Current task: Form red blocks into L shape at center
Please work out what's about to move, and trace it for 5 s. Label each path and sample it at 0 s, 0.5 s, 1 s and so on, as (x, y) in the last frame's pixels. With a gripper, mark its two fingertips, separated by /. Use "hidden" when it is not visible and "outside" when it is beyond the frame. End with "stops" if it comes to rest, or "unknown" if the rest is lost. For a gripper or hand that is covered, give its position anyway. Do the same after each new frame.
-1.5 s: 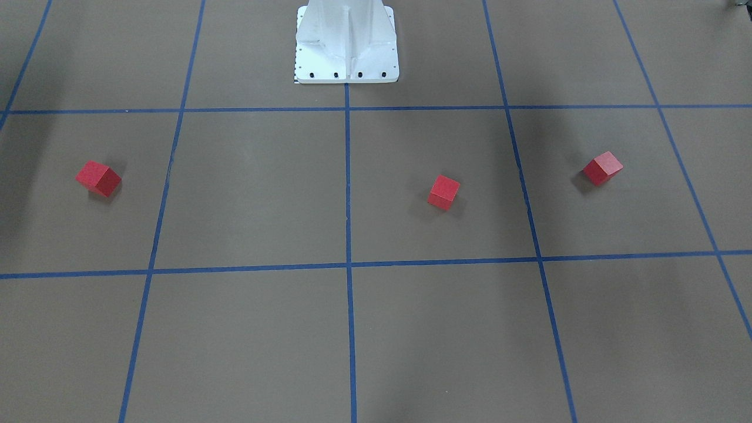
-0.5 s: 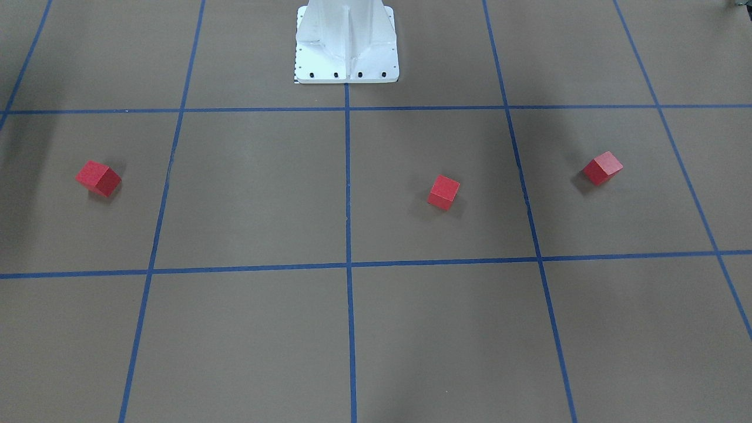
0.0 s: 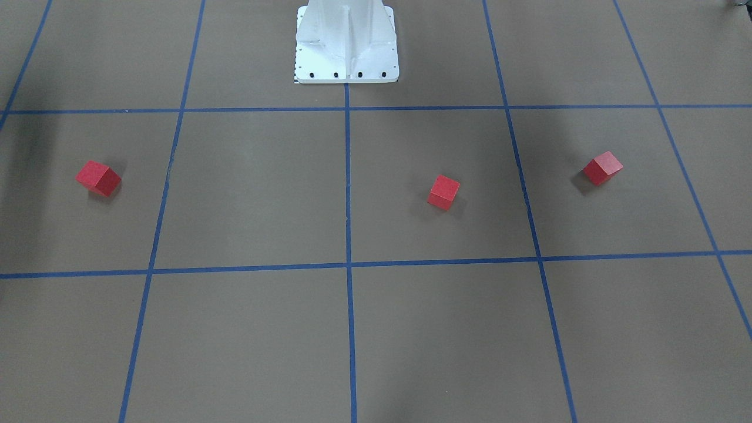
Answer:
red cube: (99, 179) (99, 179) (99, 179) (99, 179) (99, 179) (99, 179) (100, 179) (120, 176) (189, 178) (264, 184) (315, 187)
robot's right gripper: outside outside (9, 172)/outside (77, 178)/(36, 173) (112, 181)/(74, 172) (113, 184)/(75, 175) (112, 186)/(78, 178) (122, 181)/(98, 178) (193, 184)/(168, 188) (289, 187)/(262, 190) (349, 193)/(323, 196)

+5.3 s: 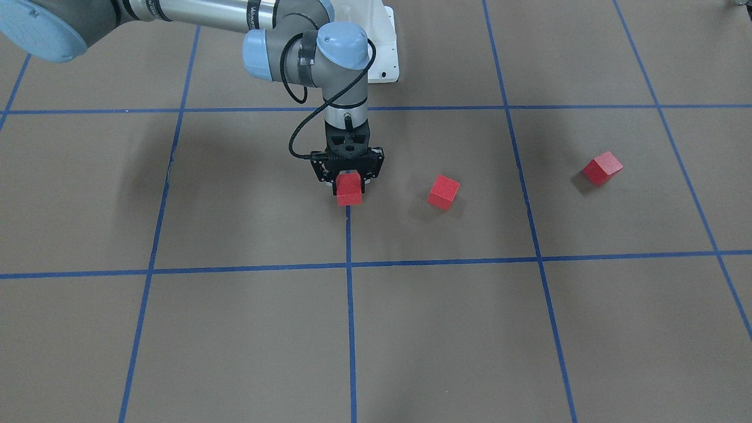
robot's left gripper: outside outside outside outside outside outside outside outside/(722, 189) (646, 214)/(598, 191) (544, 204)/(502, 183) (491, 194)/(451, 179)
robot's right gripper: (362, 195)/(337, 197) (364, 193)/(340, 193) (363, 193)/(339, 193) (360, 194)/(336, 194) (361, 193)/(337, 193) (365, 192)/(334, 191) (364, 185)/(321, 185) (255, 217)/(201, 217) (17, 237)/outside outside outside

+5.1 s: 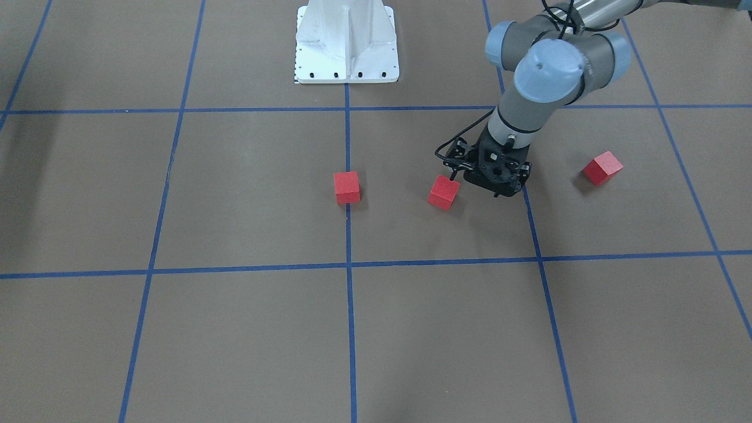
red cube: (443, 193) (443, 193) (442, 193) (441, 193) (409, 201) (378, 210) (354, 215) (348, 210) (346, 206) stops
robot's left gripper: (486, 193)/(446, 179) (459, 198)/(422, 184) (457, 203)/(421, 189) (449, 202)/(427, 194) (439, 199)/(416, 192) (390, 214)/(364, 213) (363, 218)/(338, 219) (357, 212)/(333, 214) (359, 212)/(335, 214) (361, 209)/(337, 212) (357, 205)/(334, 207)

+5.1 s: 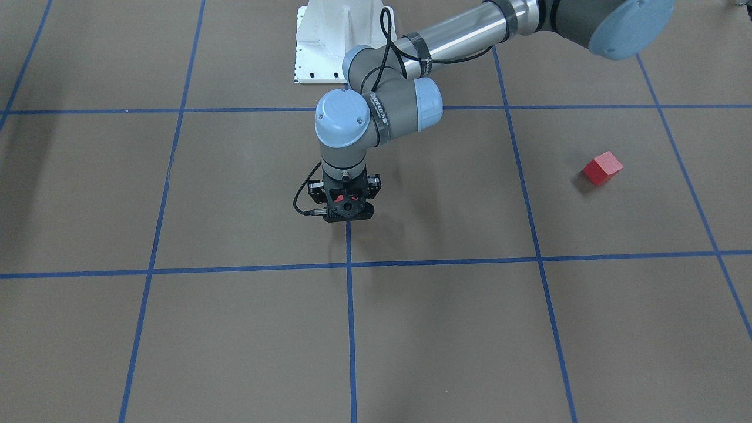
robot's left gripper: (357, 205)/(333, 206) (357, 204)/(334, 206) (357, 205)/(334, 206) (358, 205)/(334, 206) (358, 205)/(334, 206) (358, 205)/(334, 206) (359, 205)/(332, 206) (364, 203)/(325, 204) (405, 200)/(363, 195) (542, 196)/(499, 183) (631, 182)/(591, 164)

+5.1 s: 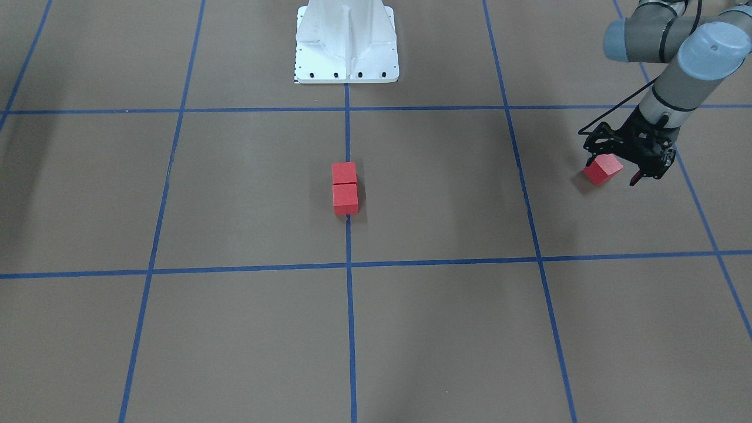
red cube: (603, 168) (603, 168) (603, 168) (603, 168) (603, 168) (601, 168) (583, 173) (534, 189) (491, 202) (441, 199) (400, 192)
robot's left gripper: (633, 179)/(594, 161) (633, 176)/(599, 154) (623, 173)/(594, 147) (624, 176)/(596, 149) (624, 181)/(595, 154) (613, 179)/(596, 162) (586, 181)/(571, 163) (542, 200)/(526, 180) (491, 216)/(476, 195) (444, 215)/(439, 194) (397, 196)/(394, 175)

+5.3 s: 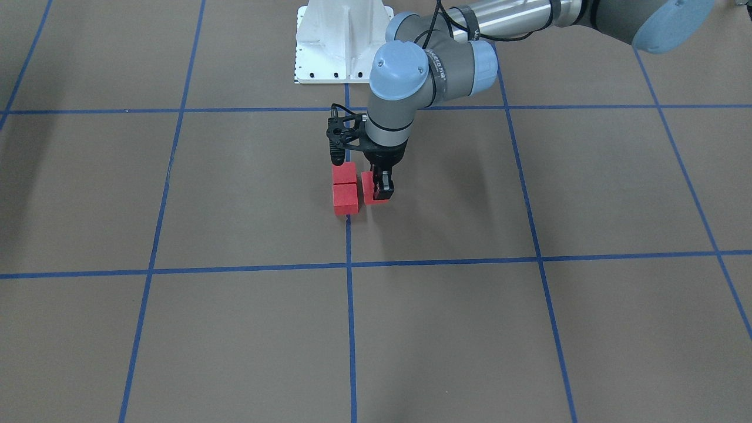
robot's left gripper: (378, 198)/(375, 177) (370, 205)/(368, 185) (369, 205)/(367, 185) (369, 205)/(367, 184) (369, 205)/(368, 184) (369, 204)/(367, 184) (367, 207)/(366, 187) (366, 208)/(365, 186) (366, 211)/(364, 177) (380, 209)/(376, 174) (458, 239)/(436, 200)

